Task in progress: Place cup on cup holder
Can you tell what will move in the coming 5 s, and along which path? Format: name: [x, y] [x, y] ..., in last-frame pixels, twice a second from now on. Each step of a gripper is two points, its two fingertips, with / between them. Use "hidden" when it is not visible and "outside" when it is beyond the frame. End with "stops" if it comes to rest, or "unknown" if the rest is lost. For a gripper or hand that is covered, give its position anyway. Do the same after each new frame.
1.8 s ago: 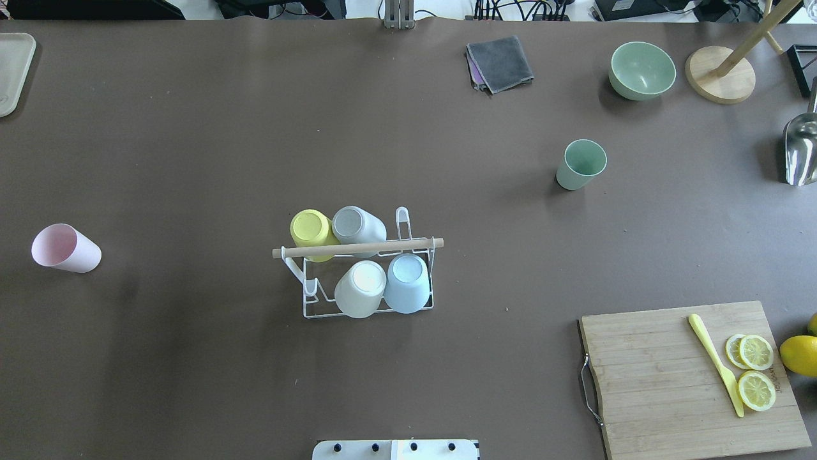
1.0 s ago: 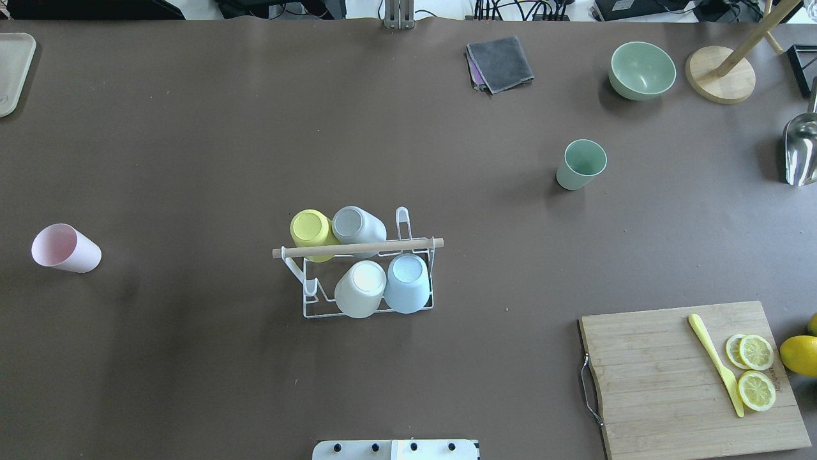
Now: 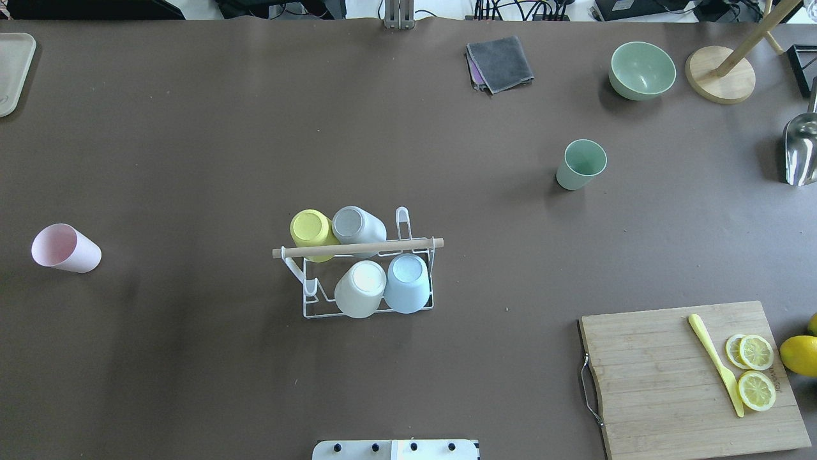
robot's left gripper: outside outside outside outside outside outside outside/[20, 150] outside/[46, 161] [45, 152]/[85, 179] [64, 179]/[93, 210] [59, 198]/[79, 229]
robot's right gripper: outside outside outside outside [790, 134]/outside [663, 123]/[711, 115] [605, 93]/[653, 87] [569, 78]/[616, 74] [550, 100]/[594, 98] [550, 116]/[592, 114] [557, 132]/[599, 131]

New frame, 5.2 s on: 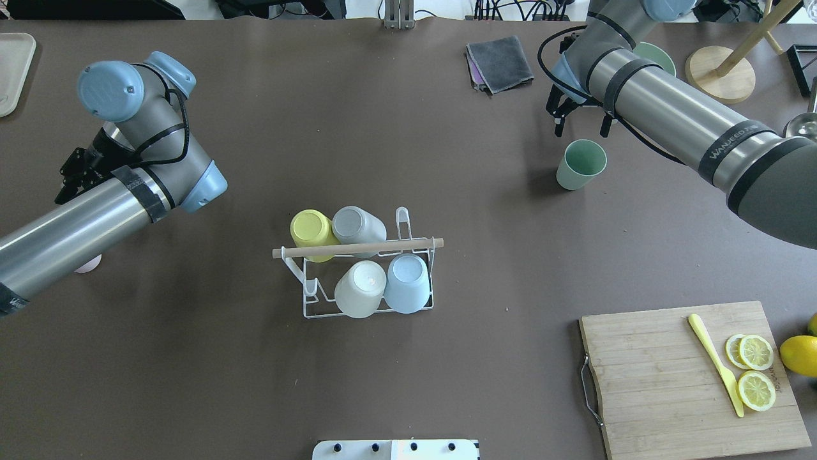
pink cup: [66, 248] [66, 248] [65, 250] [62, 252] [60, 253] [57, 254] [53, 224] [90, 169] [132, 121] [162, 119] [187, 148]
mint green cup: [581, 165] [581, 165] [581, 165] [581, 165] [581, 165] [581, 165] [580, 164] [570, 123] [559, 78] [552, 41] [519, 37]
robot's left gripper: [61, 204]/[80, 235] [65, 221]/[83, 253] [57, 235]/[76, 267] [42, 237]/[61, 271] [37, 246]/[55, 279] [35, 248]/[49, 276] [34, 224]/[47, 250] [46, 165]/[61, 194] [117, 110]/[132, 146] [159, 105]/[179, 147] [181, 130]/[213, 172]
robot's right gripper: [558, 136]/[600, 136] [553, 145]/[596, 147] [548, 157]/[590, 158] [551, 165]/[594, 165] [556, 171]/[598, 172] [555, 173]/[596, 175] [558, 176]/[589, 177] [545, 142]/[578, 145] [534, 88]/[567, 89] [528, 52]/[559, 49] [489, 39]/[518, 34]

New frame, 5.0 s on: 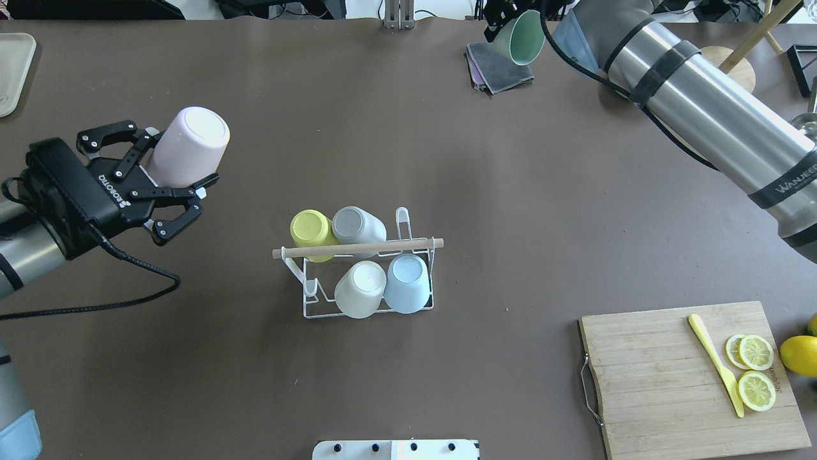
pink cup: [188, 149] [247, 210] [286, 269] [290, 276] [294, 276] [298, 277] [304, 284] [311, 294] stops
mint green cup: [517, 37] [487, 24] [442, 28] [395, 82] [399, 130] [403, 170] [397, 181] [388, 186] [381, 198] [386, 202] [391, 204]
robot's left gripper: [184, 133]/[215, 174] [244, 198]/[278, 232] [279, 252]/[312, 283] [283, 260]/[317, 289] [283, 260]/[317, 287] [290, 261]/[325, 289] [284, 261]/[329, 297] [260, 249]/[309, 287] [206, 174]/[255, 215] [129, 93]/[176, 133] [11, 64]/[61, 97]
robot's right gripper: [488, 39]/[517, 34] [460, 9]/[487, 1] [416, 21]/[441, 7] [368, 84]/[391, 62] [372, 127]/[391, 101] [385, 175]/[399, 148] [377, 183]/[392, 157] [367, 186]/[382, 161] [360, 202]/[375, 175] [366, 205]/[380, 179] [372, 207]/[386, 180]

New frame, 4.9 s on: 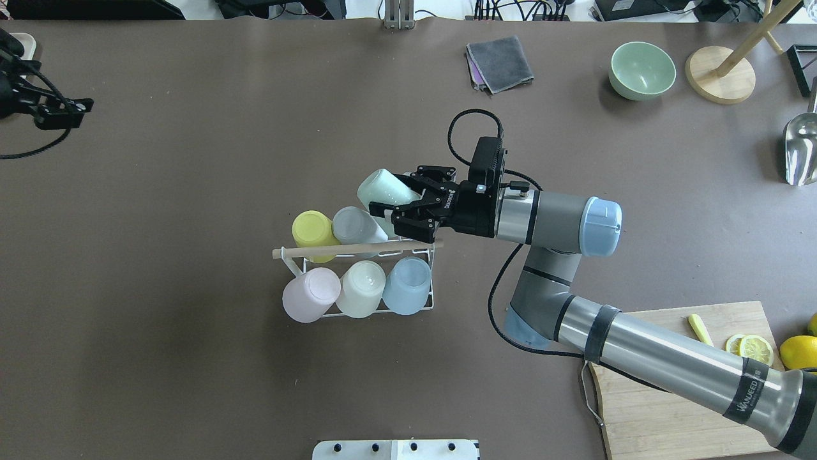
mint green cup: [389, 203] [398, 207] [404, 217] [407, 225] stops
robot's left gripper: [41, 66]/[90, 102] outside outside outside outside outside outside outside outside stops
robot's right gripper: [369, 206]/[384, 180] [379, 210]/[392, 183] [383, 213]/[398, 181] [399, 188]/[418, 151] [464, 77]/[494, 50] [507, 54]/[546, 41] [581, 92]/[631, 87] [701, 115]/[761, 103] outside outside outside

